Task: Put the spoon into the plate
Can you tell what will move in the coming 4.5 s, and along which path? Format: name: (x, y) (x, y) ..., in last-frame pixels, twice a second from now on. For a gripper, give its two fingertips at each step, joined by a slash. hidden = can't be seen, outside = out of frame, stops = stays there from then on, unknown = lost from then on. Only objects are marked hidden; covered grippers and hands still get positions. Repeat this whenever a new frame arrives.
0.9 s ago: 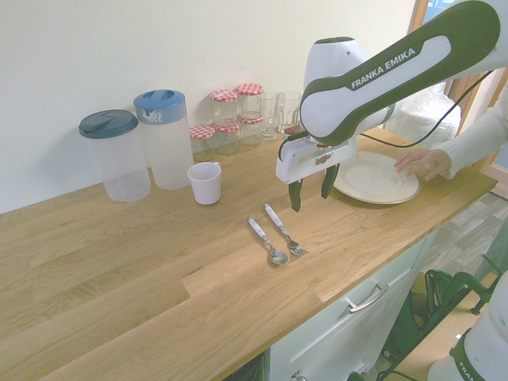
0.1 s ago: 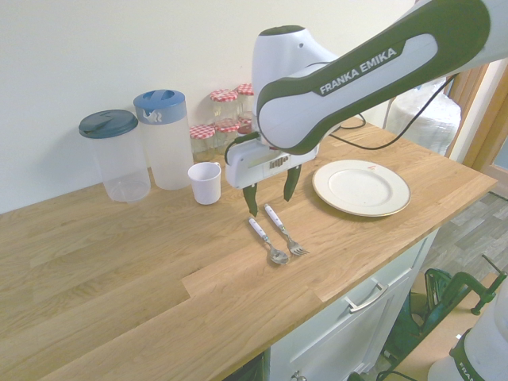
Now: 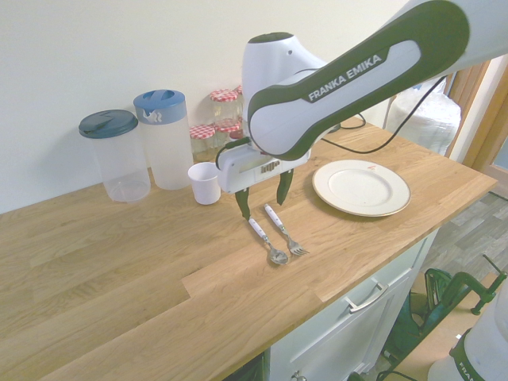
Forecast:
white-handled spoon: (269, 243) (269, 243) (269, 243) (267, 243) (268, 236) (269, 226) (305, 204) (362, 185) (372, 189) (368, 192)
gripper: (282, 198)/(252, 212) (264, 217)/(234, 231) (263, 220)/(233, 233) (259, 222)/(238, 231) (254, 223)/(243, 228) (252, 220)/(251, 220) (284, 168)/(283, 168) (355, 163)/(353, 164) (357, 170)/(355, 171) (352, 175)/(350, 175)

